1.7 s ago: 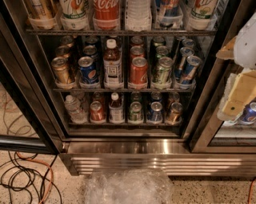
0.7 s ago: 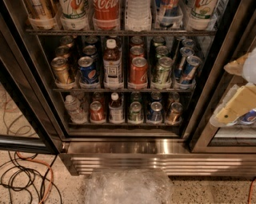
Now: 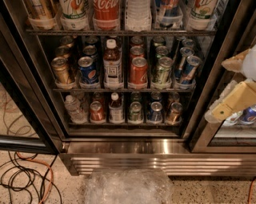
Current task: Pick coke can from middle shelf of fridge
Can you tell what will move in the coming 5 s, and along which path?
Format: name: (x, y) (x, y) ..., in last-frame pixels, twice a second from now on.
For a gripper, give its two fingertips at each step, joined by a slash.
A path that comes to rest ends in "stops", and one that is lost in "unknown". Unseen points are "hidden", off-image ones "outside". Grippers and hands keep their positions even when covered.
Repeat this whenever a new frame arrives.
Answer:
robot gripper with yellow fingers: (208, 118)/(222, 64) (178, 129)/(206, 76) (158, 131)/(194, 81) (149, 128)/(187, 82) (149, 123)/(190, 82) (150, 117)/(193, 81) (153, 109)/(196, 76) (153, 110)/(193, 80) (152, 108)/(181, 86) (149, 109)/(173, 90) (139, 112)/(166, 92)

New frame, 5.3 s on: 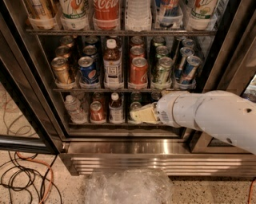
robot gripper with yellow fingers: (131, 114)/(161, 93) (126, 112)/(156, 93) (128, 116)/(167, 92) (120, 112)/(159, 90) (112, 105)/(151, 84) (107, 100)/(146, 78) (109, 96)/(146, 75) (110, 99)/(150, 77) (112, 95)/(152, 72) (111, 85)/(150, 63) (111, 81)/(148, 61)

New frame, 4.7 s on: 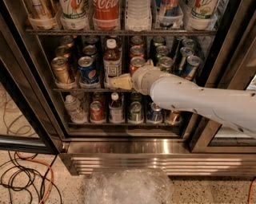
red Coca-Cola can: (138, 71) (136, 71) (135, 71) (134, 71) (134, 71) (135, 71) (136, 68) (134, 58) (130, 53) (128, 53) (127, 53)
robot gripper with yellow fingers: (110, 82)/(150, 61) (112, 80)/(147, 61) (113, 78)/(145, 62) (116, 77)/(143, 63) (121, 75)/(143, 63) (124, 74)/(145, 63) (124, 71)/(146, 61) (121, 59)/(143, 50) (116, 52)/(139, 43) (115, 53)/(137, 43) (113, 53)/(136, 44)

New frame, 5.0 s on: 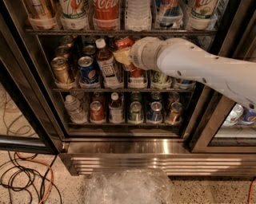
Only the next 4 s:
red Coca-Cola can: (127, 53) (126, 54) (132, 57) (151, 67) (155, 68) (152, 64) (148, 60) (165, 66) (187, 73)
robot gripper with yellow fingers: (113, 53)/(136, 44) (113, 55)/(135, 45) (119, 60)/(142, 49) (137, 68)/(161, 56) (141, 68)/(166, 56) (137, 65)/(163, 53) (132, 61)/(160, 49) (149, 67)/(179, 56) (169, 73)/(203, 64)

